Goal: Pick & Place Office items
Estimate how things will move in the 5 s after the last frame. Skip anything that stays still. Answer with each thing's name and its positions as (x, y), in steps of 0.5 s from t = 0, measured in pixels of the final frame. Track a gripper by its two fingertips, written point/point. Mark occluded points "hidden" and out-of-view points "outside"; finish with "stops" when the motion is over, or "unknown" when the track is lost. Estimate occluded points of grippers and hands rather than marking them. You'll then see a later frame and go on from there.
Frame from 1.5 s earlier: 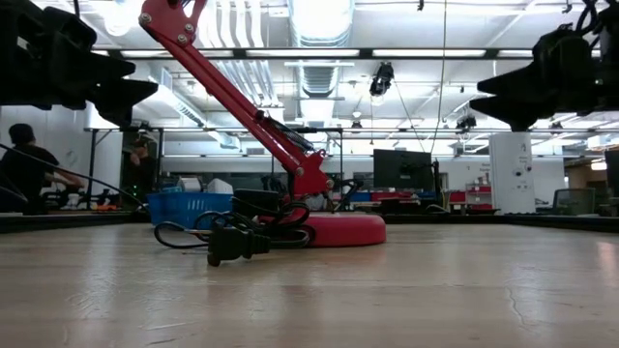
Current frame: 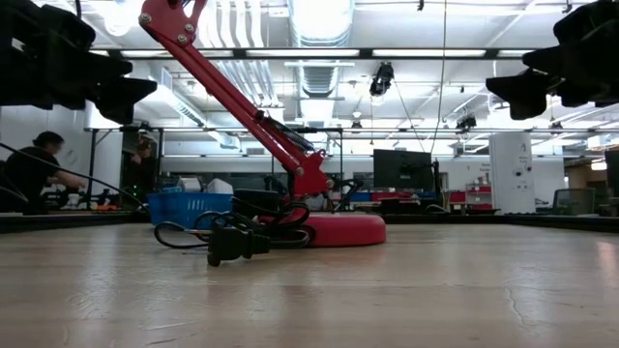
robot's left gripper: (156, 88)/(131, 71) (161, 90)/(140, 76) (164, 98)/(148, 83) stops
robot's right gripper: (521, 64)/(483, 87) (522, 66)/(483, 90) (516, 92)/(479, 115) (514, 85)/(478, 112) (511, 69)/(476, 99) (511, 75)/(476, 101) (503, 62)/(478, 90) (506, 30)/(481, 52) (506, 26)/(482, 49) (507, 31)/(482, 55) (512, 60)/(485, 75)

